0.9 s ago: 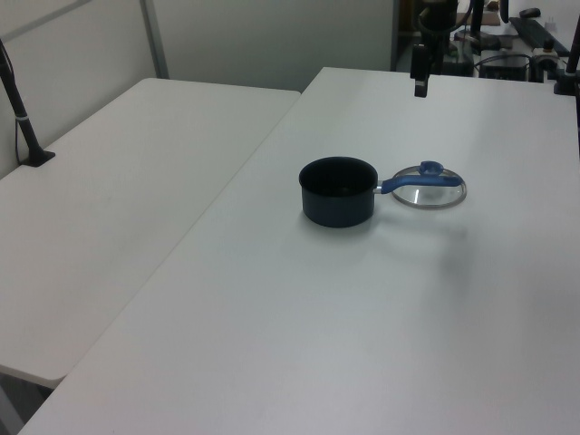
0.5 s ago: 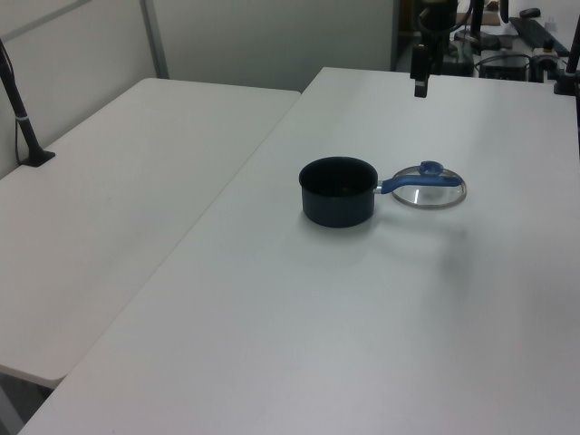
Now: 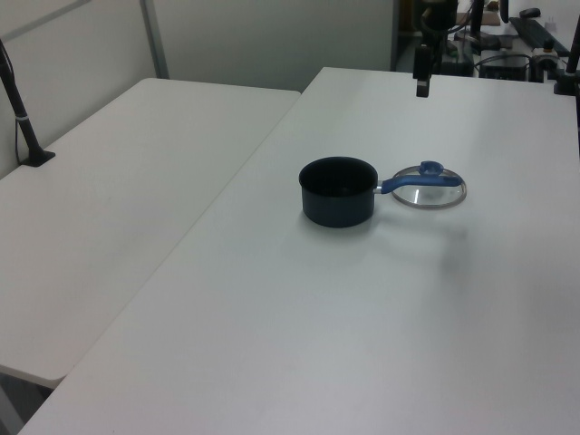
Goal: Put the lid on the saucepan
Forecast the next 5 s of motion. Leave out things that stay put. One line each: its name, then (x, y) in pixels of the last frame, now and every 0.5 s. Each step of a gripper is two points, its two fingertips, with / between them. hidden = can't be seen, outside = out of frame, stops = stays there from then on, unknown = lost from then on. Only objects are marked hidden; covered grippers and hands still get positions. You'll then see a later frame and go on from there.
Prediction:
glass lid with blue knob: (430, 186) (430, 186) (430, 186) (430, 186) (429, 185) (428, 185) (427, 180) (421, 145) (395, 135) (358, 152) (341, 169)
gripper: (434, 76)/(422, 97) (436, 90)/(450, 107) (423, 143)/(453, 156) (415, 159)/(445, 170) (419, 165)/(443, 173) (419, 166)/(442, 174) (420, 168)/(441, 174) (423, 127)/(441, 135) (400, 110)/(405, 121) (361, 130)/(360, 142) (348, 151)/(346, 163)

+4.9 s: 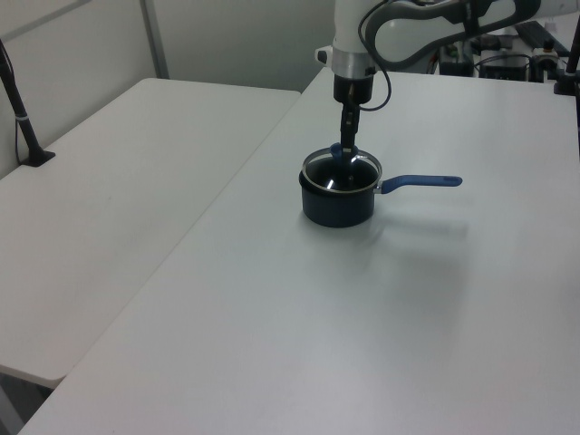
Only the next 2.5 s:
gripper: (348, 149)/(346, 161) (346, 153)/(343, 165) (346, 151)/(342, 164) (345, 152)/(339, 167) (355, 122)/(347, 140) (417, 69)/(403, 89)

